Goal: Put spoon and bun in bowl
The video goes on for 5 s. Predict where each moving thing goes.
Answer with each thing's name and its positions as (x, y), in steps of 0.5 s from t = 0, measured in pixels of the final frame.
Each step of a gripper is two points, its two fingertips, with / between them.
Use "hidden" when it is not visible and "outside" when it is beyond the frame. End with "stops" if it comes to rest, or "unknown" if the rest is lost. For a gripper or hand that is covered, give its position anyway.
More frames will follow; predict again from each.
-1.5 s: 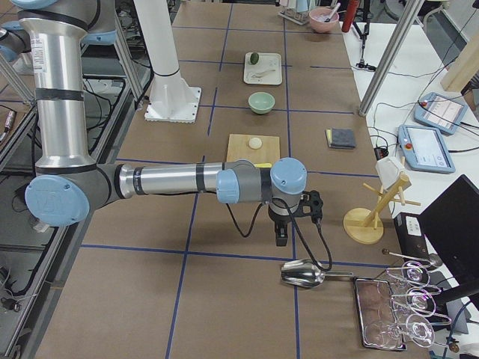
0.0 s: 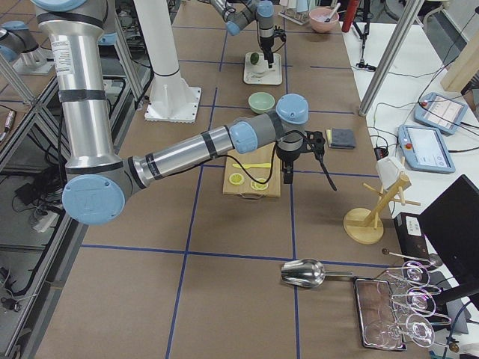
white spoon: (260, 74) (260, 74) (261, 74) (261, 74) (262, 73) (264, 70) (267, 70) (270, 74) (271, 82) (271, 88) (269, 91)
left gripper: (288, 184)/(288, 180) (287, 173)/(287, 169) (286, 168)/(286, 164) (286, 167)/(286, 164) (287, 167)/(287, 164) (281, 163)/(281, 160) (273, 156)/(273, 153) (260, 145)/(260, 141) (257, 147)/(257, 142) stops
right gripper: (270, 68)/(270, 65) (268, 75)/(268, 72) (267, 77)/(267, 74) (267, 76)/(267, 73) (267, 74)/(267, 72) (269, 70)/(269, 68) (272, 70)/(272, 68) (275, 74)/(275, 72) (276, 82)/(276, 80) (276, 89)/(276, 87) (275, 91)/(275, 89)

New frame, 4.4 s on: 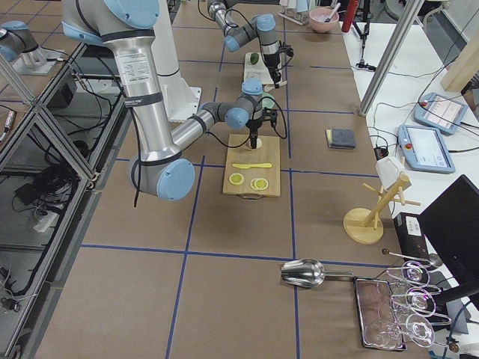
round white bun: (255, 143) (255, 143) (257, 140) (259, 136) (262, 129) (264, 112) (264, 106) (264, 103) (264, 101) (263, 104) (262, 106)
white spoon: (271, 87) (270, 90) (270, 93) (270, 96) stops
left gripper: (254, 148)/(254, 142) (254, 146)/(254, 141) (256, 142)/(256, 137) (258, 137)/(258, 132) (260, 130)/(260, 125) (263, 113)/(263, 109) (264, 106)/(264, 101) (264, 101)/(264, 97) (265, 98)/(265, 94) (270, 100)/(270, 96) (276, 106)/(276, 102)
right gripper: (277, 88)/(277, 86) (275, 91)/(275, 89) (276, 91)/(276, 88) (277, 90)/(277, 87) (279, 86)/(279, 83) (283, 69)/(283, 66) (287, 56)/(287, 53) (291, 44)/(291, 41) (295, 33)/(295, 30) (296, 24)/(296, 22) (297, 16)/(297, 14)

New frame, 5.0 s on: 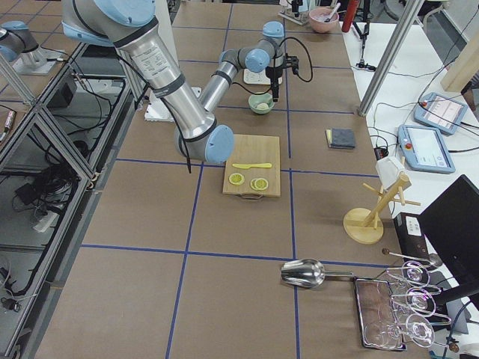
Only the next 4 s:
left gripper: (275, 102)/(275, 98) (278, 148)/(278, 144) (281, 194)/(281, 189) (283, 237)/(283, 232) (280, 248)/(280, 243) (276, 259)/(276, 255) stops

